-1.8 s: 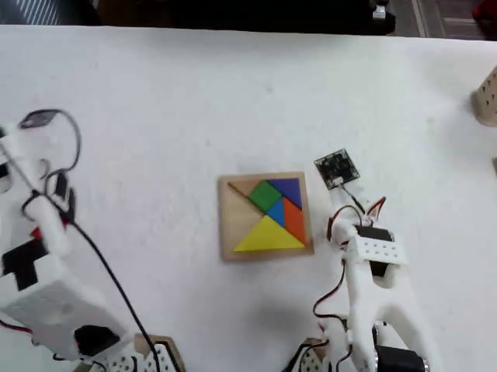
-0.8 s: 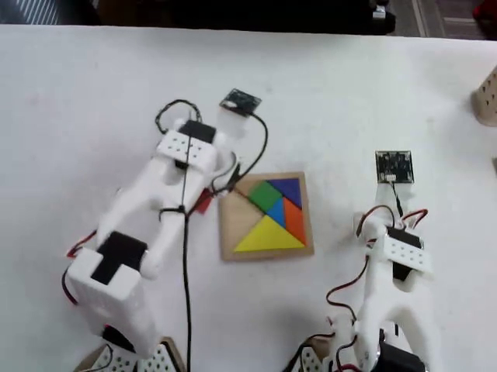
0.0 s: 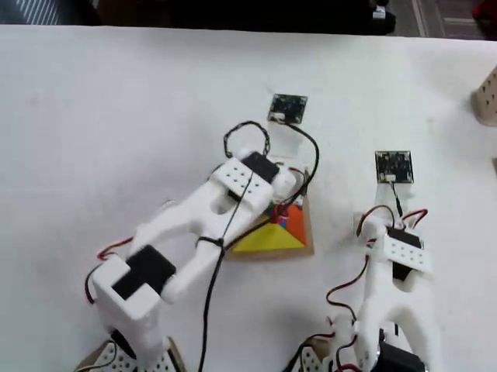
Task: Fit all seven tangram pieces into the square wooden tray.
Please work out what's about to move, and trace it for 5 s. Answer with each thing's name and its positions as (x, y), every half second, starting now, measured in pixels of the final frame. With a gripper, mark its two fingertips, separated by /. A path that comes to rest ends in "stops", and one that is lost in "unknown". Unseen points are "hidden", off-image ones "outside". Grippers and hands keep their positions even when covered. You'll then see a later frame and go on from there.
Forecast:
large red triangle piece: (277, 208) (276, 211) (276, 212) (276, 212) (276, 212) hidden (250, 215) (257, 211) (259, 206) (257, 201) (256, 197)
left gripper: (272, 206)/(281, 209) (268, 208)/(292, 211) (254, 199)/(287, 202) (233, 193)/(260, 194) (239, 201)/(259, 205) (263, 215)/(276, 222) (253, 214)/(263, 222) (250, 223)/(255, 235) (251, 225)/(255, 238) (256, 223)/(261, 235) (257, 214)/(264, 225)

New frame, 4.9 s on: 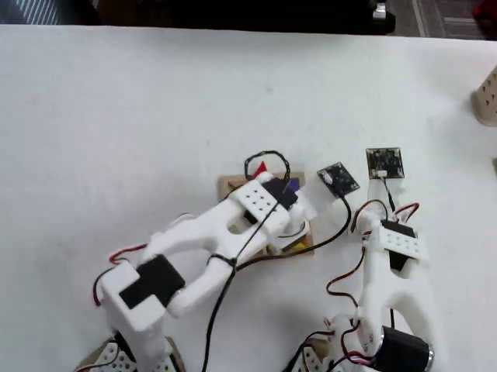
large red triangle piece: (256, 197) hidden (257, 198) (258, 198) (261, 198) (262, 198) (257, 203) (246, 213) (238, 223) (233, 229) (232, 229)
left gripper: (259, 221)/(266, 232) (248, 194)/(256, 201) (241, 191)/(248, 195) (245, 200)/(253, 202) (256, 191)/(264, 195) (267, 185)/(274, 189) (273, 190)/(281, 193) (269, 201)/(276, 203) (260, 203)/(268, 206) (261, 203)/(269, 205) (262, 199)/(270, 202)

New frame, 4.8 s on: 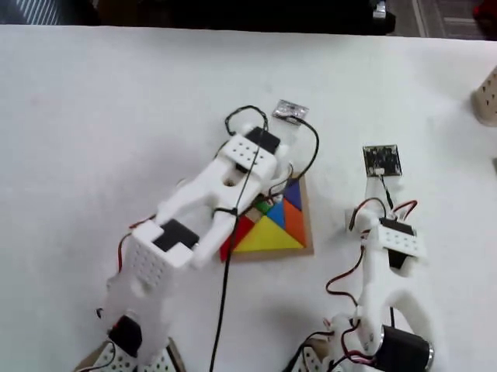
large red triangle piece: (232, 229) (232, 229) (232, 229) (237, 223) (243, 209) (246, 210) (243, 211) (237, 207) (234, 208) (241, 212) (238, 212)
left gripper: (264, 201)/(272, 203) (259, 197)/(266, 200) (214, 219)/(222, 222) (228, 225)/(236, 228) (238, 218)/(246, 221) (241, 213)/(249, 217) (253, 223)/(261, 227) (255, 245)/(262, 249) (242, 198)/(250, 202) (262, 212)/(270, 215) (259, 215)/(267, 218)

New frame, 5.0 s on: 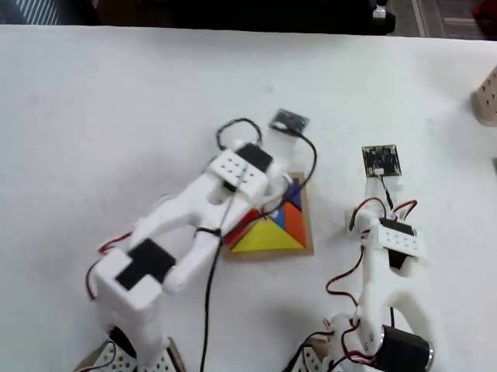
large red triangle piece: (238, 212) (240, 213) (242, 214) (244, 214) (247, 214) stops
left gripper: (259, 215)/(267, 218) (246, 217)/(253, 220) (232, 219)/(240, 222) (219, 220)/(226, 222) (206, 217)/(214, 220) (193, 215)/(201, 217) (132, 246)/(141, 248) (123, 271)/(131, 273) (123, 277)/(132, 279) (124, 283)/(132, 285) (124, 288)/(133, 290)
right gripper: (358, 234)/(369, 234) (358, 234)/(369, 234) (358, 234)/(369, 234) (357, 235)/(368, 234) (356, 236)/(367, 235) (355, 237)/(366, 236) (328, 261)/(339, 257) (318, 274)/(328, 269) (318, 278)/(328, 273) (317, 282)/(327, 278) (317, 286)/(327, 281)

